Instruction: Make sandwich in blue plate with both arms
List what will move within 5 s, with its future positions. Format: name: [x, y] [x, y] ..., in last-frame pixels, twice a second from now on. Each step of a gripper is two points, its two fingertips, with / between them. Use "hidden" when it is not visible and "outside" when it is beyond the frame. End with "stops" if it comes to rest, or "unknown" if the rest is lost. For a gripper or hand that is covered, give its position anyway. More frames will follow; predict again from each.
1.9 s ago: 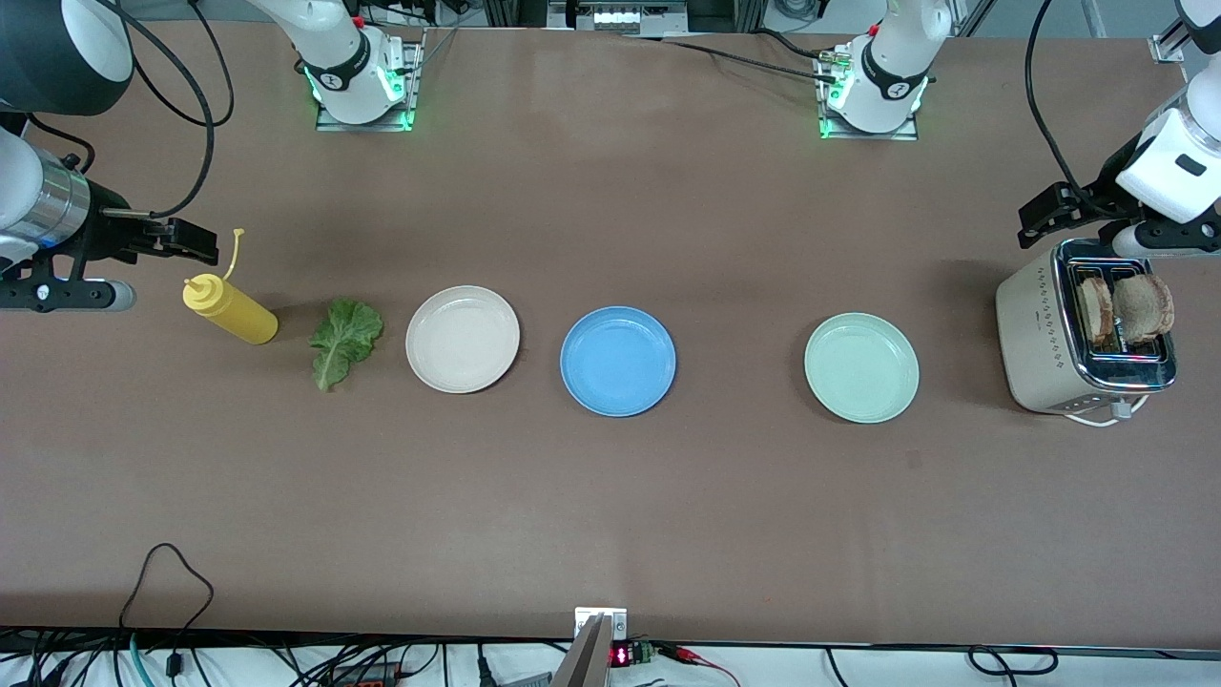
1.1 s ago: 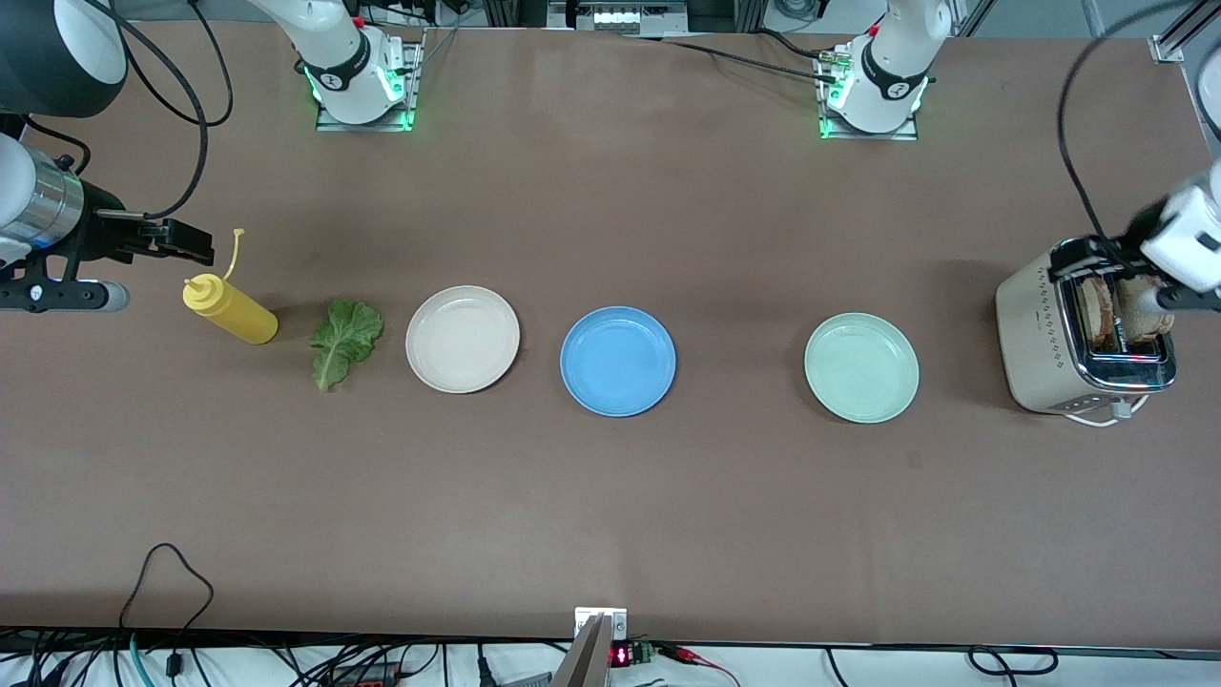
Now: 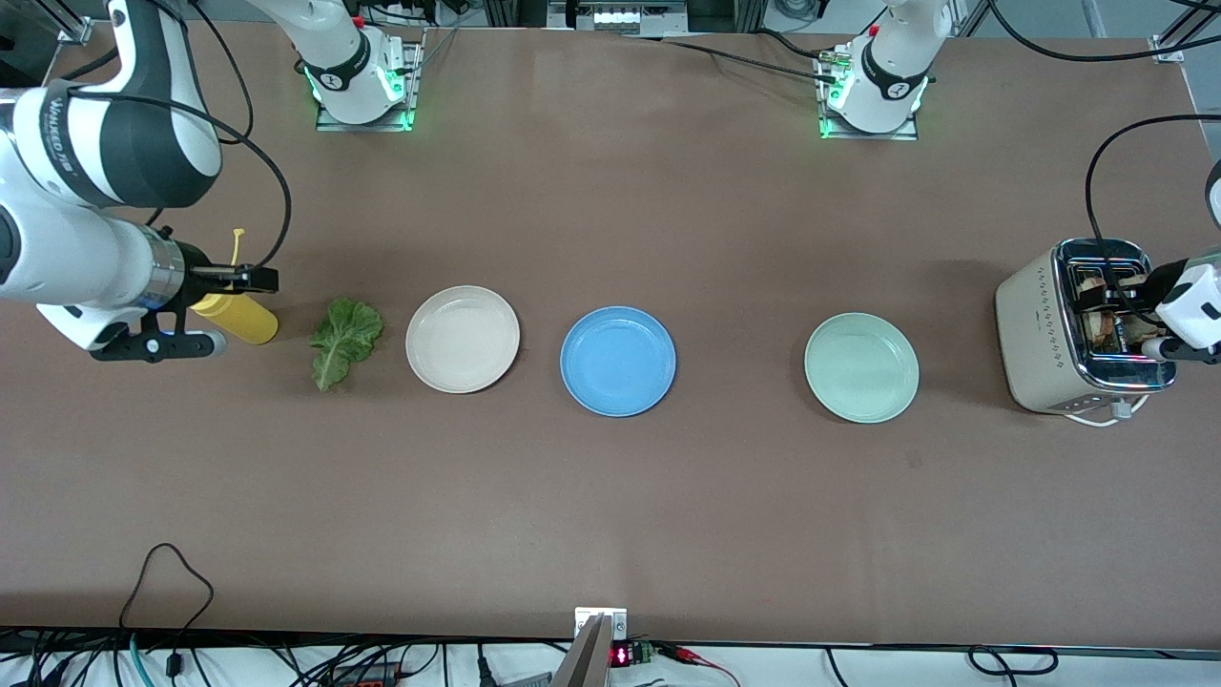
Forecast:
bread slice: [1095, 309] [1101, 309] [1151, 298] [950, 312] [749, 326] [642, 341] [617, 345] [609, 347] [613, 356] [618, 365] [618, 365]
green lettuce leaf: [345, 342] [345, 342] [345, 342] [345, 342] [345, 342] [345, 341] [345, 337] [344, 334] [334, 329] [368, 313] [456, 311]
robot's left gripper: [1078, 308]/[1120, 310] [1092, 308]/[1100, 308] [1169, 282]/[1175, 282] [1012, 279]/[1017, 280] [747, 312]/[752, 313] [641, 331]/[645, 331] [619, 336]/[623, 336] [615, 334]/[619, 334] [612, 349]/[638, 349] [616, 369]/[658, 376] [669, 367]/[717, 379]
robot's right gripper: [200, 288]/[268, 287] [213, 341]/[278, 341] [233, 373]/[290, 381] [271, 373]/[321, 385] [298, 362]/[345, 374] [310, 365]/[356, 377] [319, 372]/[339, 377] [326, 375]/[328, 376] [306, 371]/[308, 371] [340, 355]/[342, 355] [418, 342]/[420, 343]

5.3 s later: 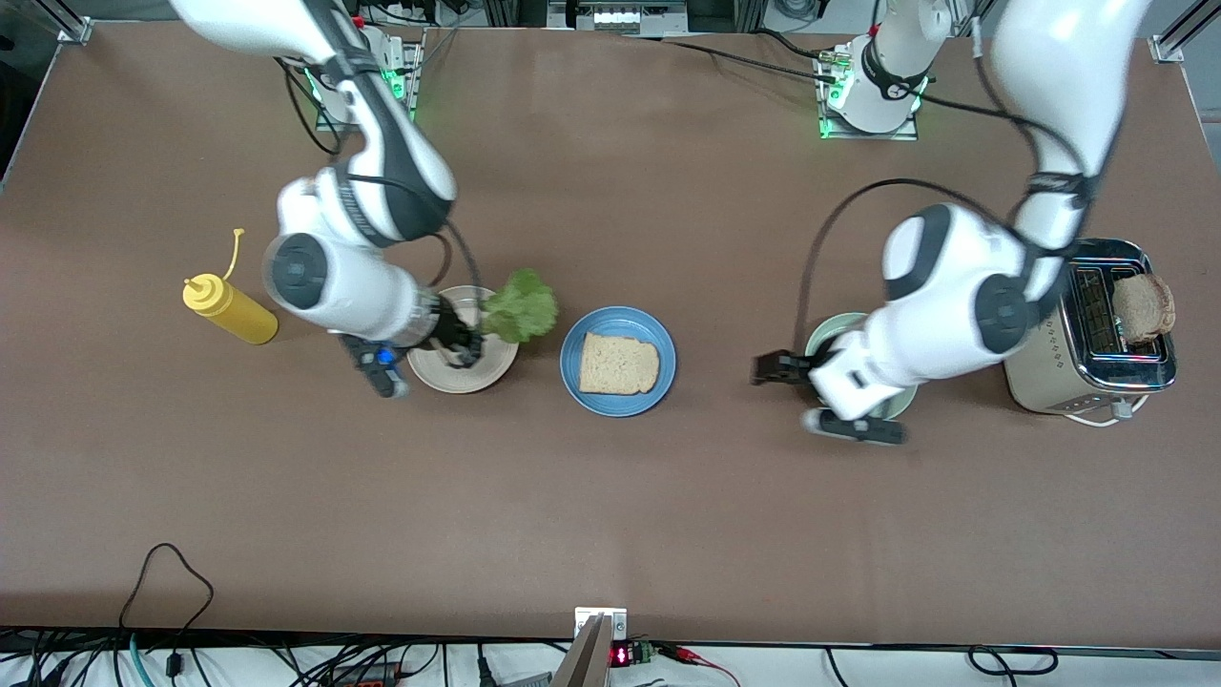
green lettuce leaf: [515, 309] [621, 347] [622, 352] [622, 357] stops
robot's left gripper: [761, 379]/[814, 389] [948, 397]/[1015, 399] [1050, 325]/[1128, 320] [1038, 272]/[1116, 267] [1034, 271]/[1111, 267] [1032, 273]/[1108, 270] [1025, 273]/[1101, 270] [1022, 273]/[1098, 270] [1022, 273]/[1098, 270] [1026, 273]/[1102, 270] [1037, 274]/[1113, 269]
robot's right gripper: [480, 341]/[481, 343] [578, 361]/[579, 363] [589, 370]/[589, 373] [582, 356]/[593, 387] [540, 356]/[564, 402] [420, 345]/[461, 382] [291, 302]/[344, 323] [204, 229]/[263, 230] [148, 223]/[197, 194] [138, 257]/[173, 212] [153, 289]/[180, 242]

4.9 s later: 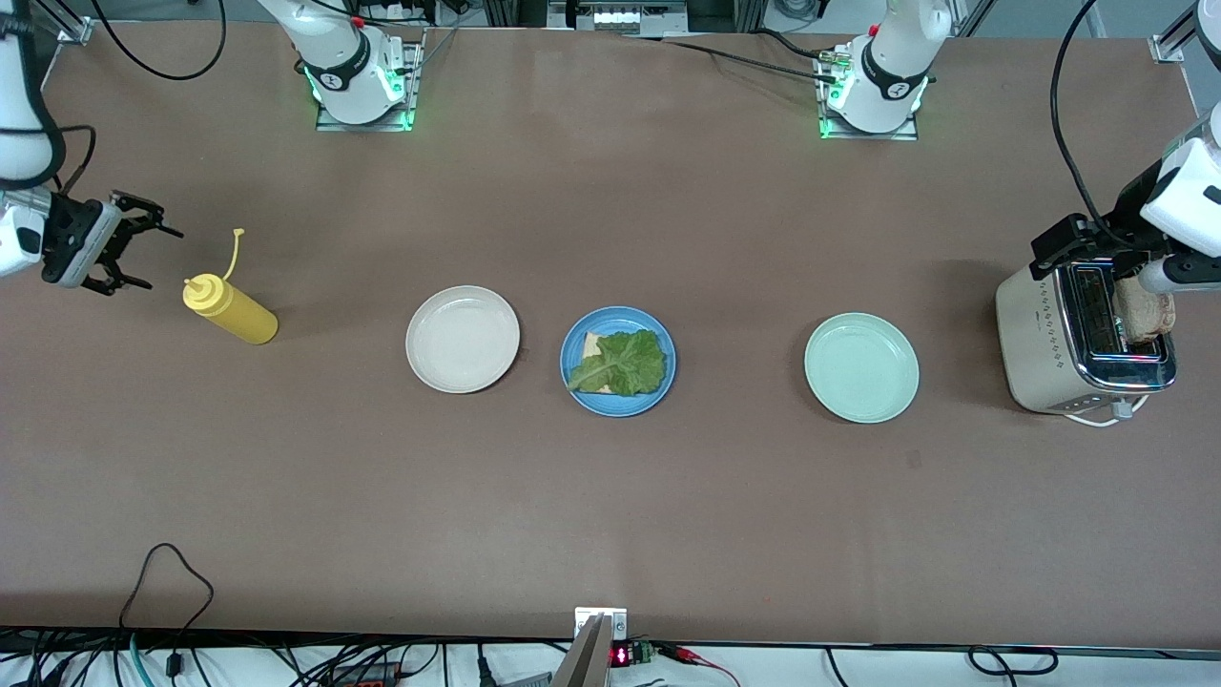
yellow mustard squeeze bottle: [231, 309] [231, 309] [231, 309] [232, 310] [237, 316] [259, 328] [309, 339] [381, 337] [478, 318] [531, 315] [525, 327]
robot's right gripper: [147, 283]/[176, 236] [168, 308]/[194, 262] [194, 327]/[222, 284] [224, 340]/[251, 298] [246, 346]/[269, 307] [258, 366]/[278, 335] [291, 376]/[312, 344] [362, 354]/[386, 323] [442, 329]/[464, 301] [490, 334]/[505, 306] [494, 352]/[511, 324]

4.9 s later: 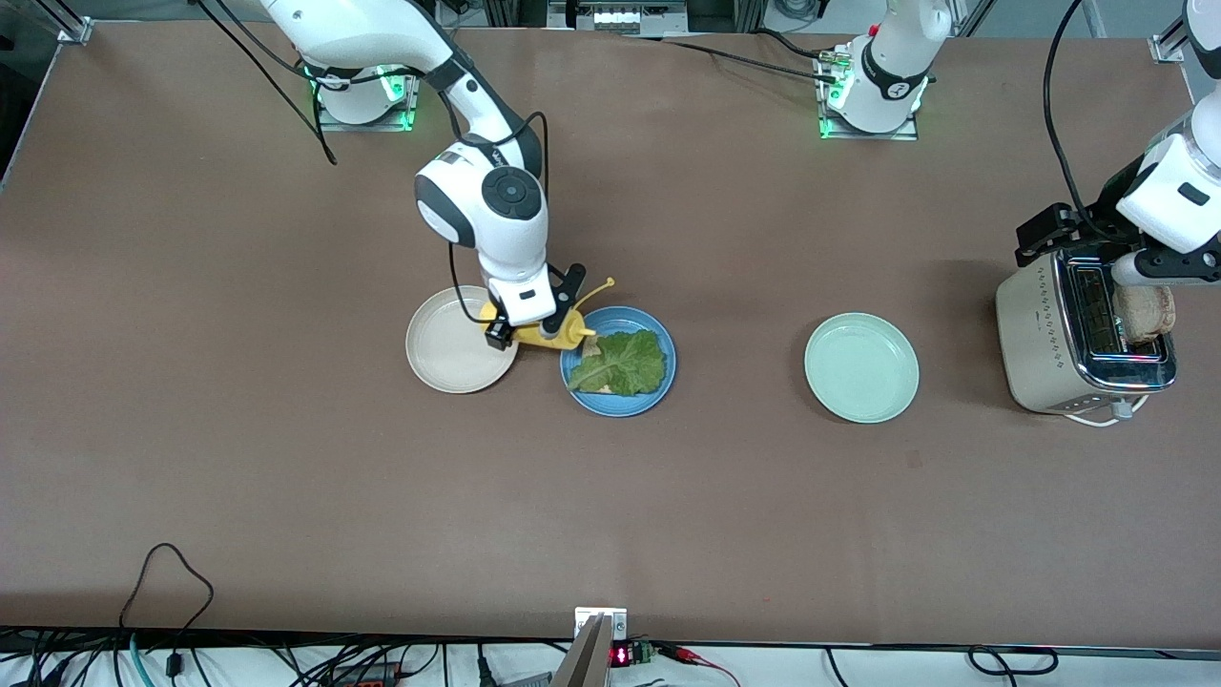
yellow mustard squeeze bottle: [546, 328] [439, 321] [332, 314] [245, 308] [219, 306] [229, 314] [227, 312] [226, 311] [213, 315] stops
robot's right gripper: [503, 346]/[518, 318] [420, 368]/[441, 338] [304, 338]/[324, 302] [232, 333]/[244, 296] [233, 333]/[242, 300] [245, 339]/[254, 308] [241, 343]/[252, 305] [236, 348]/[250, 302] [222, 351]/[237, 305] [206, 348]/[224, 302] [201, 342]/[218, 296]

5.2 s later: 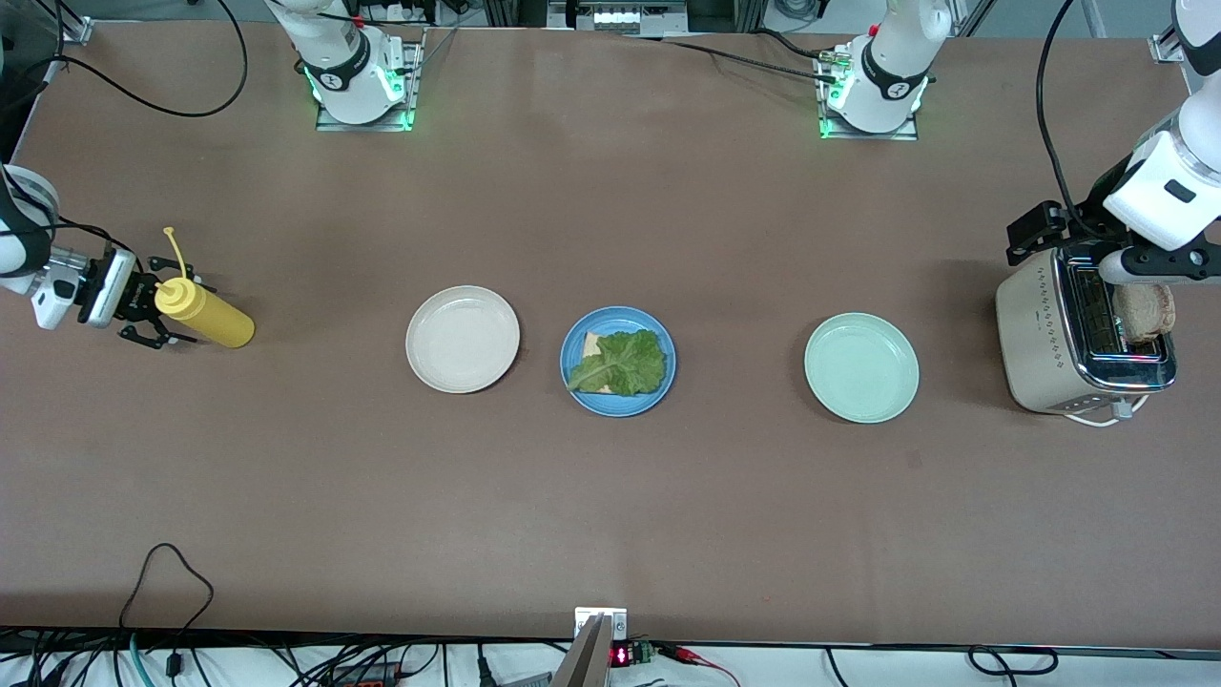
bread slice: [1143, 307] [1143, 307] [1143, 307] [1143, 307] [1143, 307] [1143, 307] [1148, 304] [1114, 277] [959, 280] [771, 313] [668, 334]
robot's left gripper: [1011, 259]/[1088, 259] [1009, 261]/[1085, 261] [1097, 296]/[1166, 284] [1142, 304]/[1198, 300] [1129, 303]/[1180, 308] [1131, 305]/[1154, 308] [1156, 301]/[1164, 302] [1200, 247]/[1209, 250] [975, 259]/[982, 263] [781, 305]/[788, 308] [677, 324]/[684, 326]
robot's right gripper: [195, 338]/[212, 292] [131, 339]/[156, 293] [15, 327]/[57, 277] [57, 305]/[120, 264] [123, 249]/[198, 239] [108, 251]/[185, 246] [123, 255]/[195, 258] stops

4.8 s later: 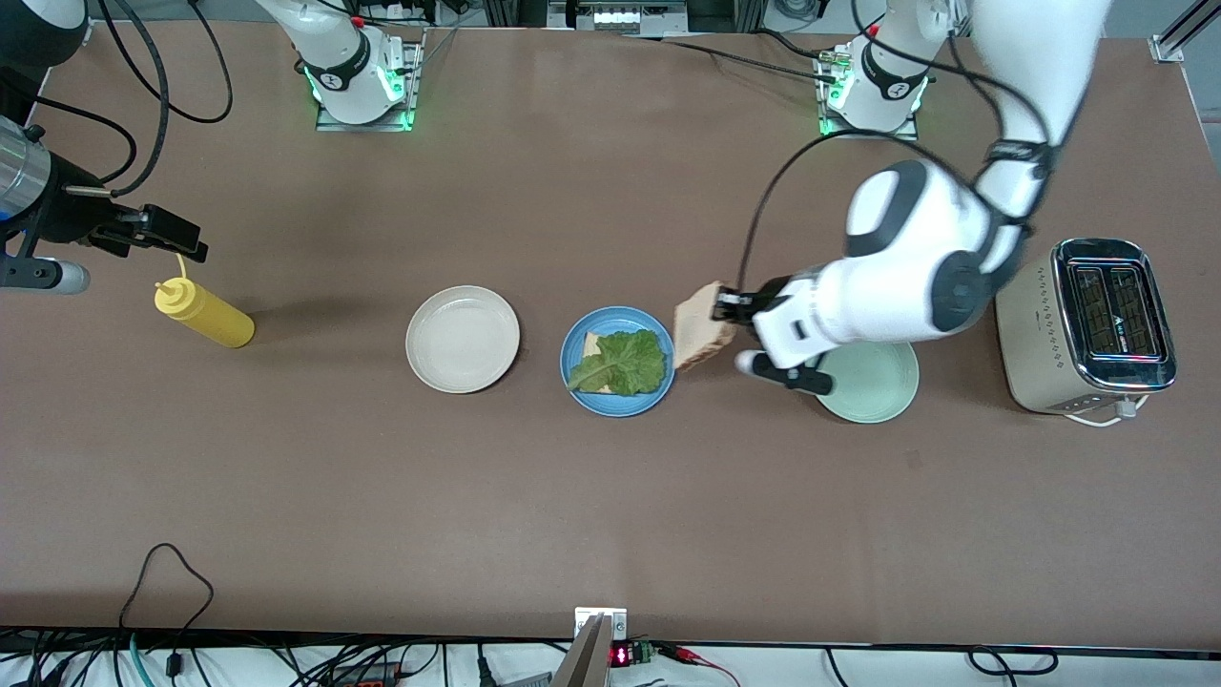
bread slice: [702, 326] [632, 341] [598, 332] [603, 345] [623, 351] stops
robot's left gripper: [716, 313]/[723, 315] [639, 328]/[646, 330] [605, 320]/[610, 321] [614, 335]/[620, 336] [631, 360]/[666, 362] [653, 381]/[692, 381] [756, 385]/[811, 393] [892, 407]/[956, 407] [1024, 352]/[1099, 348] [1043, 284]/[1120, 280] [1023, 259]/[1097, 256]

